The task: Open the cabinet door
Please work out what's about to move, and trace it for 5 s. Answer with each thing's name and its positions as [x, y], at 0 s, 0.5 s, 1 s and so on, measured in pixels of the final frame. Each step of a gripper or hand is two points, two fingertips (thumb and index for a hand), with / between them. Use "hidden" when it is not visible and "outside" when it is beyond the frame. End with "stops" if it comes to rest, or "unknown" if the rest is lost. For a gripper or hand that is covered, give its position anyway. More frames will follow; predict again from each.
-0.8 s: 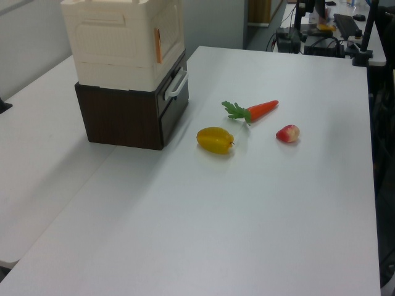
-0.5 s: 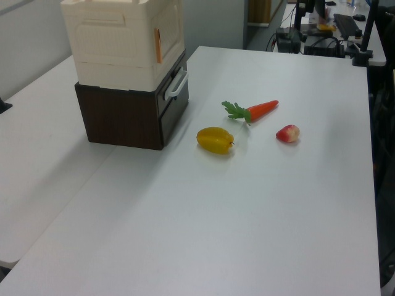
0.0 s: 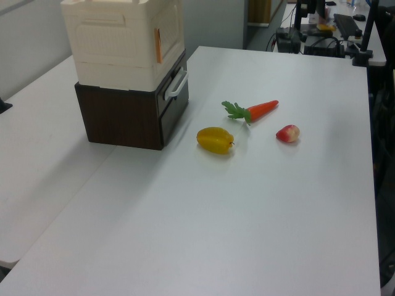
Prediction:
cream cabinet door with orange handle: [169, 33] [169, 33] [169, 33] [169, 33] [169, 33] [169, 33] [168, 33] [167, 33] [168, 33] [177, 33] [196, 32]
human hand: outside outside outside outside [389, 23]/[385, 20] [386, 22]/[382, 19] [385, 22]/[381, 19] [387, 25]/[383, 23] [391, 30]/[387, 26] [394, 31]/[392, 27] outside
gripper: [313, 15]/[305, 19] [311, 17]/[304, 21] [284, 30]/[278, 37] [229, 37]/[222, 45] [194, 37]/[184, 43] [171, 42]/[161, 47] [162, 43]/[154, 49] [158, 45]/[157, 47] [160, 46]/[158, 48] [177, 46]/[175, 48] [219, 47]/[217, 48]

